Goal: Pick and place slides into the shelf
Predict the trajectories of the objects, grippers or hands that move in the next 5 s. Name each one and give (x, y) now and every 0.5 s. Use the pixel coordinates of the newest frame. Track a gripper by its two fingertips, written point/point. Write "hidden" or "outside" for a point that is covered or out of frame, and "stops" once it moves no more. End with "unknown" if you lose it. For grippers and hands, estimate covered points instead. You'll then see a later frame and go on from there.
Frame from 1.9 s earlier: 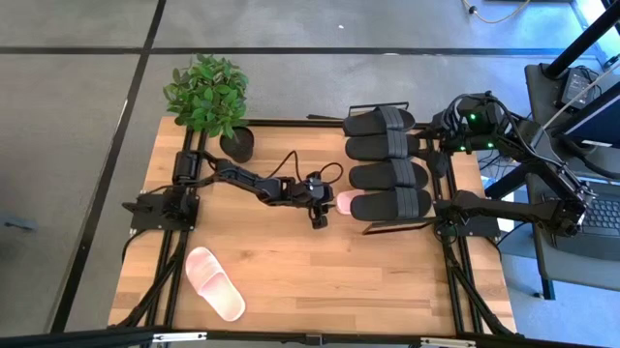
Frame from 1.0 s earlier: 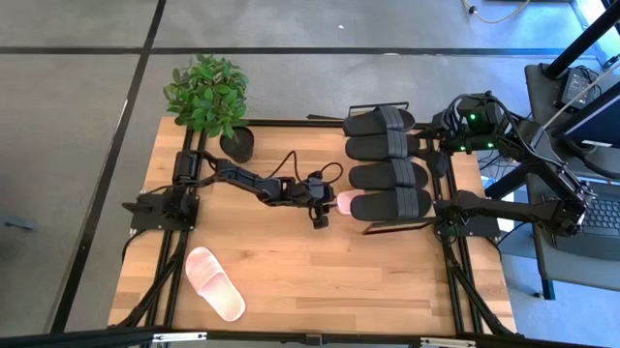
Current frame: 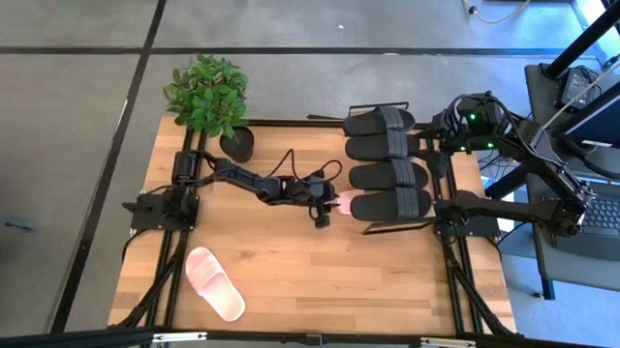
robot's left gripper: (340, 197)/(341, 204) (353, 193)/(353, 200) (353, 197)/(353, 203) (344, 195)/(344, 202) (333, 198)/(334, 204) (338, 201)/(339, 208) (343, 197)/(343, 204) (335, 196)/(335, 203) (321, 200)/(322, 207) (281, 247)/(282, 255) (222, 289)/(227, 295)

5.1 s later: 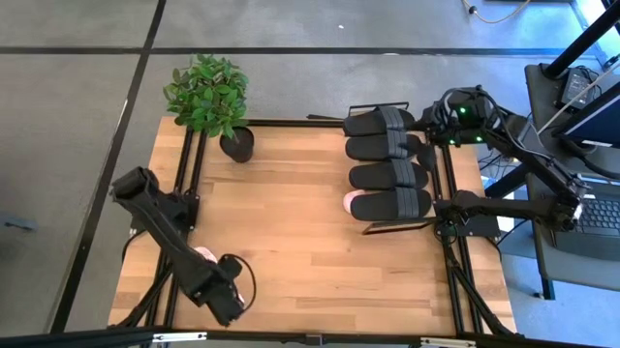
pink slide sandal: (214, 283) (214, 283) (213, 283) (212, 282) (211, 281) (212, 280) (223, 271) (247, 238) (274, 199) (291, 187) (300, 184)
robot's left gripper: (216, 290)/(222, 296) (214, 291)/(221, 297) (202, 275)/(208, 280) (203, 277)/(209, 283) (201, 270)/(206, 275) (204, 271)/(209, 274) (211, 265)/(211, 265) (256, 223)/(256, 223) (280, 183)/(280, 183) (300, 171)/(300, 171) (309, 172)/(309, 172)

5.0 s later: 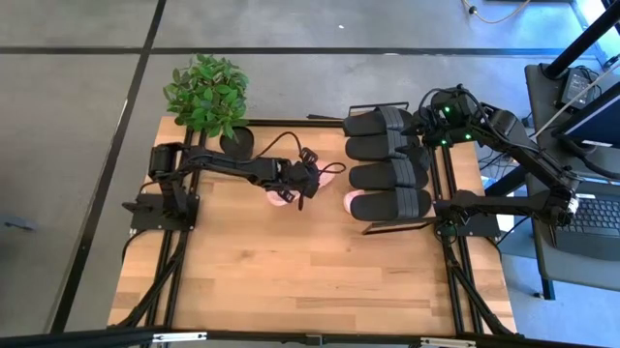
pink slide sandal: (300, 184) (302, 188) (304, 189) (305, 187) (306, 187) (306, 187) (306, 187) (308, 186) (313, 183) (320, 179) (334, 171)
robot's left gripper: (309, 172)/(309, 172) (310, 176)/(309, 178) (311, 176)/(310, 178) (310, 170)/(308, 177) (303, 158)/(309, 165) (306, 185)/(312, 188) (269, 196)/(276, 194) (270, 219)/(276, 217) (275, 214)/(281, 213) (280, 198)/(285, 197) (300, 180)/(305, 178)

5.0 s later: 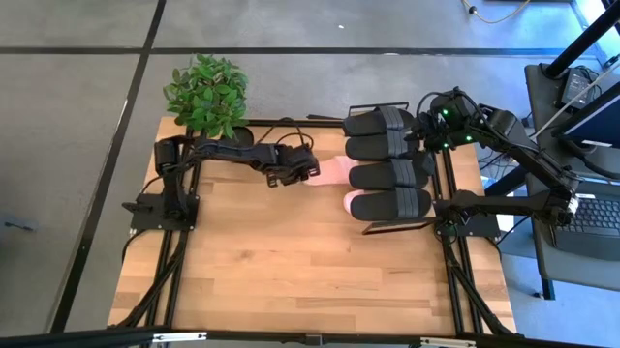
pink slide sandal: (334, 171) (340, 169) (340, 169) (340, 169) (340, 169) (340, 169) (343, 169) (350, 168) stops
robot's left gripper: (300, 180)/(305, 178) (313, 170)/(318, 169) (303, 159)/(307, 162) (302, 168)/(304, 172) (308, 169)/(309, 175) (307, 172)/(308, 177) (308, 173)/(309, 178) (318, 171)/(319, 176) (324, 172)/(325, 178) (331, 165)/(333, 170) (314, 146)/(316, 152)

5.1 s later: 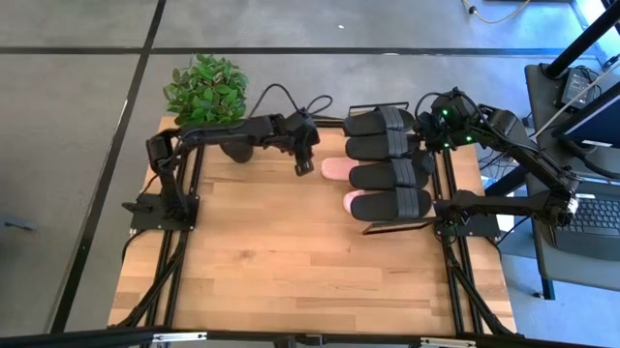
pink slide sandal: (354, 168) (354, 168) (361, 167) (366, 167) stops
robot's left gripper: (312, 149)/(313, 155) (317, 168)/(318, 174) (330, 171)/(331, 176) (340, 175)/(340, 181) (337, 148)/(339, 153) (336, 149)/(338, 154) (333, 148)/(336, 153) (333, 154)/(337, 158) (333, 159)/(336, 163) (335, 164)/(338, 169) (337, 157)/(341, 161)

